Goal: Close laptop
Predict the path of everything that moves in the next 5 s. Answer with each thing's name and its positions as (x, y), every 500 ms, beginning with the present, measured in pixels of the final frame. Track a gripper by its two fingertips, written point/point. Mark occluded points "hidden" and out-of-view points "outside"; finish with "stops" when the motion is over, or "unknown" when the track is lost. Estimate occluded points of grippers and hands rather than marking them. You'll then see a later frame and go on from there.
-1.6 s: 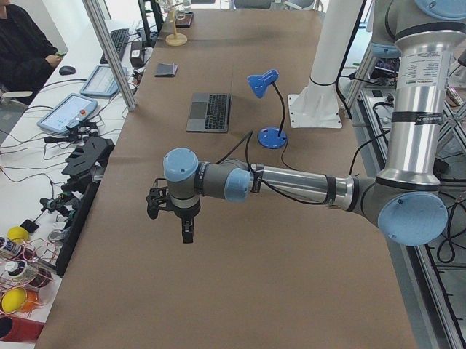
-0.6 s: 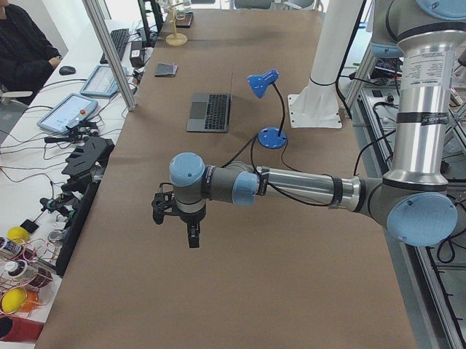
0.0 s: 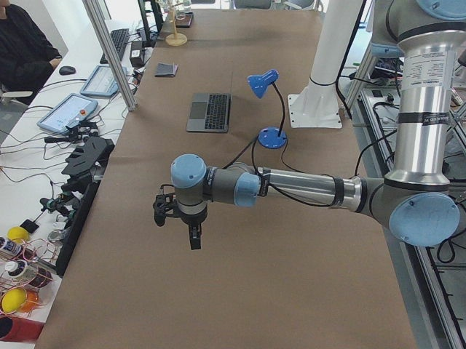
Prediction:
left gripper: (196, 249)/(196, 246) (195, 249)/(195, 246) (195, 250)/(195, 247) (192, 247)/(192, 245) (185, 240)/(185, 237) (178, 232)/(178, 229) (185, 195)/(185, 192) (192, 158)/(192, 155) (200, 124)/(200, 122) (212, 117)/(212, 115) (225, 110)/(225, 108)
right gripper: outside outside outside outside outside outside outside outside (219, 32)/(221, 31) (231, 40)/(232, 39) (242, 48)/(243, 47)

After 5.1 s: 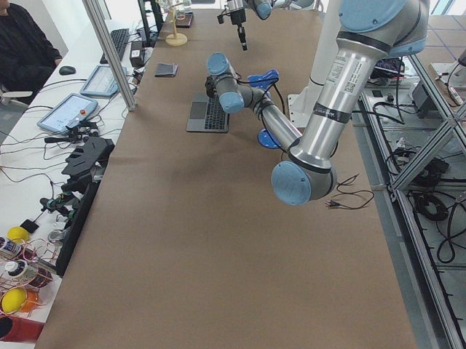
left gripper: (228, 108)/(228, 106) (230, 106)/(230, 104) (233, 104)/(233, 102) (228, 102)/(228, 99) (220, 100)/(220, 98) (210, 103)/(210, 101) (201, 106)/(201, 104) (195, 111)/(195, 109) (193, 118)/(193, 116) (188, 117)/(188, 115) (184, 114)/(184, 112)
right gripper: (245, 50)/(245, 49) (243, 57)/(244, 56) (241, 64)/(242, 62) (235, 66)/(236, 65) (227, 67)/(228, 66) (217, 72)/(217, 70) (206, 77)/(207, 75) (199, 83)/(200, 82) (195, 92)/(196, 90) (191, 85)/(192, 84) (188, 75)/(189, 74)

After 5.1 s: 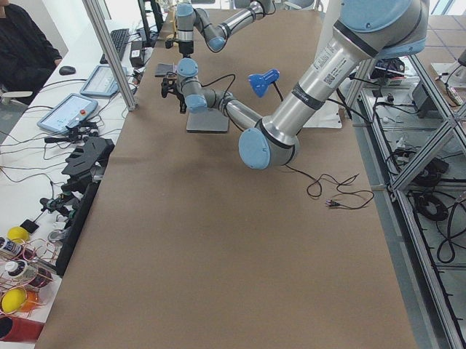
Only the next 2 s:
left gripper: (183, 113)/(183, 111) (175, 147)/(172, 144) (167, 181)/(162, 177) (171, 211)/(168, 206) (183, 239)/(181, 234)
right gripper: (187, 73)/(188, 72) (192, 51)/(193, 49) (198, 28)/(198, 27) (205, 17)/(206, 16) (214, 12)/(215, 11)

